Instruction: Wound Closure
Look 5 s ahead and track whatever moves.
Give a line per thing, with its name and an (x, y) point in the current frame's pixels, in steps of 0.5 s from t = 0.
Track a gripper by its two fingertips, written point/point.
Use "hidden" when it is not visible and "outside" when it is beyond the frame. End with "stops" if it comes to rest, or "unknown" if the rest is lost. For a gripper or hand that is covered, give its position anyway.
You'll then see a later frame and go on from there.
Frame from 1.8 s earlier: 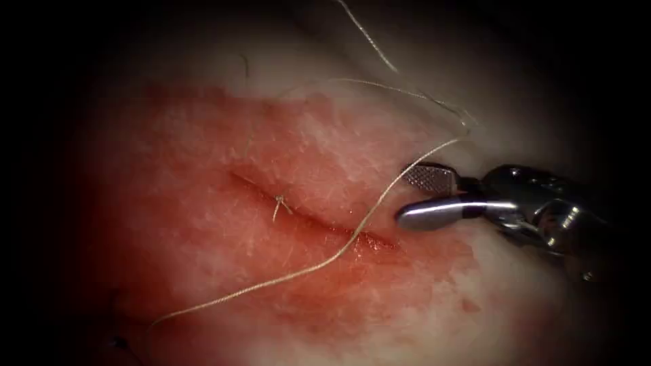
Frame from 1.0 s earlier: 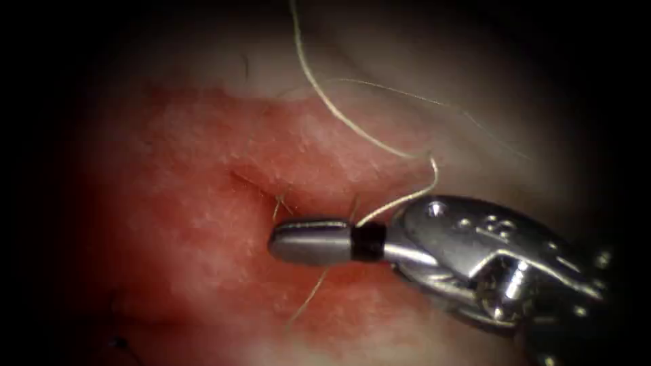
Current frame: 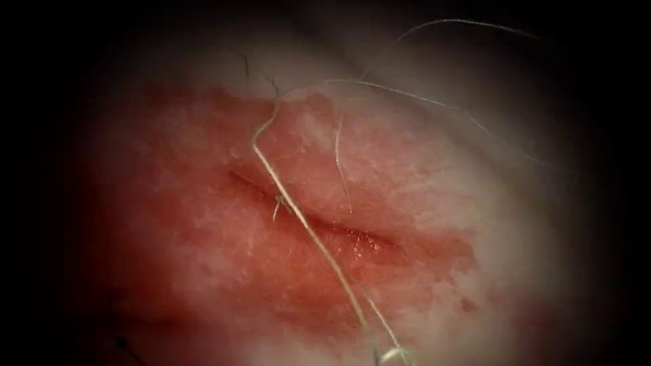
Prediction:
pale suture thread: (331, 183) (303, 188) (275, 192) (285, 196) (300, 198) (300, 198) (300, 198) (316, 198) (312, 198) (314, 206) (315, 208)
right gripper: outside outside (331, 302)/(336, 365) (343, 290)/(344, 360) (358, 275)/(356, 352) (361, 238)/(356, 315) (340, 226)/(333, 298) (340, 257)/(339, 280) outside outside outside

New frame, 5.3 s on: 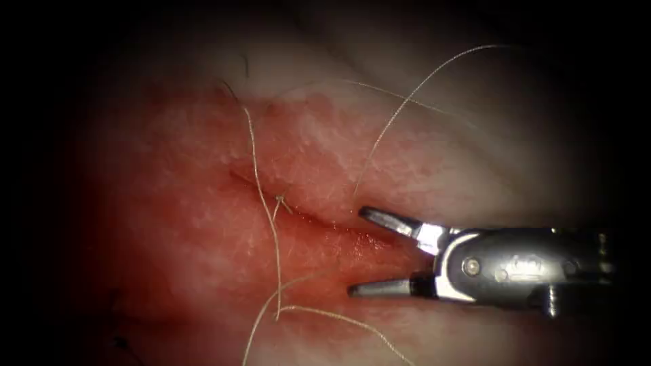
pale suture thread: (315, 208) (317, 209) (324, 210) (331, 208) (334, 208) (334, 208) (334, 208) (330, 210) (303, 213) (273, 214) (280, 215)
right gripper: (360, 211)/(349, 291) (330, 242)/(324, 289) (333, 267)/(331, 280) outside (366, 285)/(364, 365) (410, 215)/(403, 296) (358, 218)/(351, 284) (318, 252)/(314, 293) (315, 286)/(314, 295) outside (409, 239)/(405, 318)

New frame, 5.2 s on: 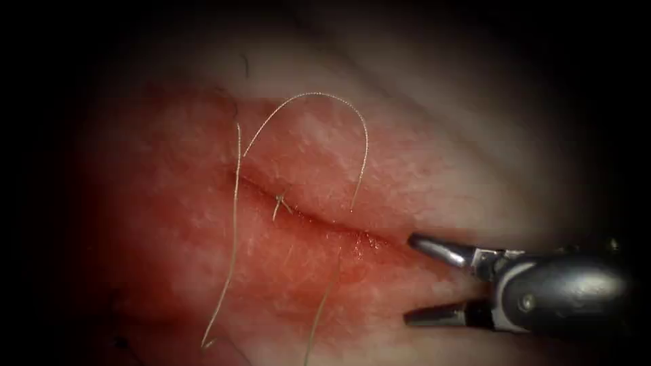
pale suture thread: (283, 216) (283, 217) (276, 227) (271, 231) (275, 233) (280, 234) (280, 235) (280, 236) (282, 234) (286, 231) (296, 225)
right gripper: (409, 239)/(405, 318) (326, 262)/(324, 285) (280, 330)/(280, 342) outside outside (433, 182)/(424, 251) (385, 172)/(379, 214) (337, 163)/(334, 177) (348, 149)/(346, 158) (378, 129)/(373, 146) (416, 96)/(400, 146)

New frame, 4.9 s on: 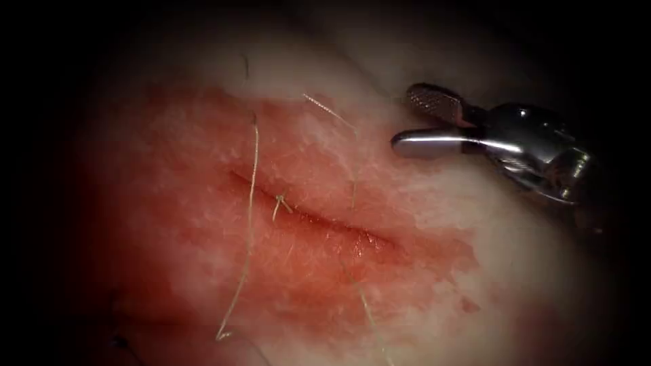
pale suture thread: (290, 229) (311, 215) (320, 210) (324, 212) (324, 213) (323, 215) (324, 216) (329, 216) (334, 216) (330, 216) (328, 216)
curved suture needle: hidden (131, 121) (154, 120) (157, 116) (159, 114) (160, 113) (161, 113) stops
left gripper: outside (122, 126)/(120, 145) (150, 123)/(146, 156) outside outside outside (399, 293)/(392, 351) (411, 322)/(406, 356) (422, 351)/(419, 362) (398, 324)/(395, 335) (387, 306)/(382, 317)
right gripper: (408, 94)/(392, 142) (430, 102)/(416, 155) (428, 110)/(415, 162) (431, 117)/(417, 170) (440, 121)/(426, 175) (448, 125)/(434, 180) (450, 128)/(437, 184) (445, 131)/(432, 187) (439, 134)/(426, 190) (399, 172)/(395, 241) (348, 215)/(351, 290)

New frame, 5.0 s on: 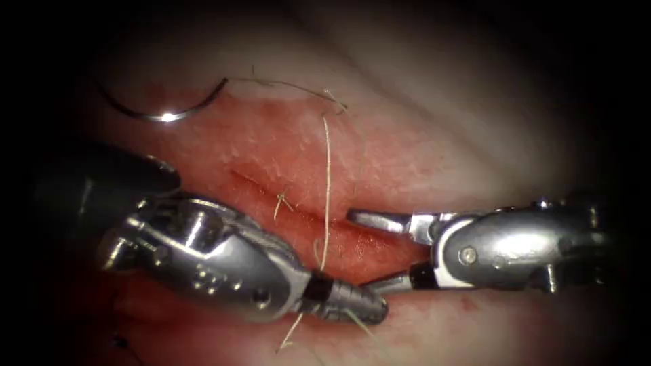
pale suture thread: (328, 216) (328, 216) (328, 213) (321, 213) (325, 212) (330, 211) (330, 211) (330, 211) (332, 211) (330, 211) (305, 198)
left gripper: (387, 306)/(382, 317) (384, 311)/(381, 321) (378, 309)/(373, 319) (368, 302)/(364, 311) (390, 284)/(375, 325) (411, 266)/(386, 339) (411, 266)/(386, 339) (413, 272)/(388, 343) (421, 298)/(395, 361) (384, 325)/(379, 341) (345, 281)/(341, 293)
right gripper: (348, 215)/(351, 290) (283, 233)/(287, 300) (292, 229)/(294, 288) (328, 260)/(328, 270) (345, 229)/(344, 239) (362, 197)/(360, 208) (363, 193)/(361, 204) (363, 189)/(362, 199) (364, 183)/(363, 193) (361, 187)/(360, 196) (386, 216)/(390, 264)

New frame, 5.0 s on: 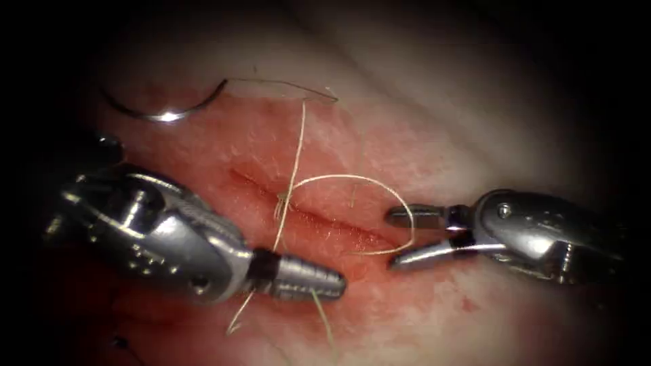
pale suture thread: (305, 198) (298, 193) (297, 192) (300, 193) (323, 208) (336, 211) (340, 212) (338, 213) (341, 211) (349, 224) (336, 224)
left gripper: (345, 281)/(341, 293) (319, 272)/(315, 283) (313, 268)/(309, 279) (319, 268)/(315, 279) (351, 280)/(347, 290) (392, 321)/(388, 333) (390, 285)/(386, 297) (358, 197)/(354, 208) (384, 153)/(379, 164) (383, 176)/(379, 187) (344, 209)/(340, 219)
right gripper: (386, 216)/(390, 264) (415, 178)/(415, 200) (395, 169)/(394, 179) (343, 178)/(342, 188) (291, 206)/(290, 217) (299, 177)/(294, 232) (302, 172)/(296, 246) (303, 183)/(297, 258) (300, 212)/(295, 288) (328, 226)/(329, 305) (330, 215)/(335, 294)

